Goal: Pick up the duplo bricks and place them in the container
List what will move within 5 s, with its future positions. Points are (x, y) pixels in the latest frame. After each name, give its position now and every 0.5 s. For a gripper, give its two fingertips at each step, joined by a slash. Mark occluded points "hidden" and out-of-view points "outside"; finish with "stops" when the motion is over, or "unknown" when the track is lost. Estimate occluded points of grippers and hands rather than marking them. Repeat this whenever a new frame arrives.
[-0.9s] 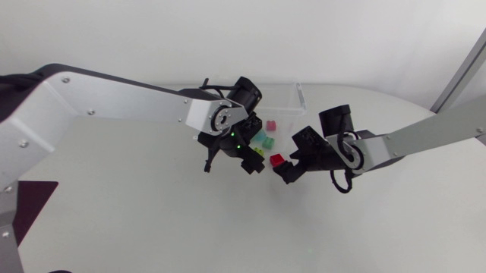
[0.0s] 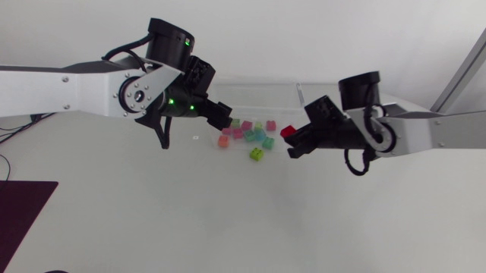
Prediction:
red duplo brick: (289, 133) (286, 79) (272, 130) (279, 127) (279, 127) (280, 127) (279, 126) (279, 125) (279, 125) hidden (278, 121)
robot's left gripper: (203, 103)/(228, 117) (201, 79)/(228, 93) (188, 80)/(216, 94) (171, 86)/(201, 101) (171, 99)/(201, 114) (168, 101)/(198, 115) (167, 102)/(196, 116) (165, 104)/(195, 119) stops
robot's right gripper: (285, 142)/(292, 137) (281, 90)/(290, 87) (268, 99)/(285, 92) (272, 131)/(292, 117) (259, 179)/(275, 165) (248, 172)/(263, 159) (248, 166)/(260, 155) (253, 164)/(257, 160) (245, 172)/(257, 160) (244, 169)/(257, 156) (244, 162)/(257, 150)

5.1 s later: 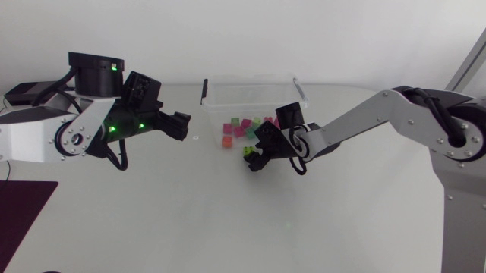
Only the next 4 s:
lime green duplo brick: (248, 152) (256, 134) (265, 115) (270, 95) (269, 96) (271, 126) stops
robot's left gripper: (164, 107)/(192, 122) (162, 107)/(191, 121) (163, 107)/(191, 122) (164, 110)/(193, 124) (152, 104)/(182, 119) (118, 97)/(155, 110) (85, 102)/(128, 113) (50, 118)/(99, 127) (48, 140)/(97, 146)
robot's right gripper: (244, 162)/(257, 149) (242, 158)/(253, 148) (251, 164)/(256, 158) (268, 97)/(275, 92) (262, 95)/(275, 88) (288, 63)/(315, 51) (343, 87)/(379, 75) (380, 128)/(424, 119) (384, 150)/(430, 143)

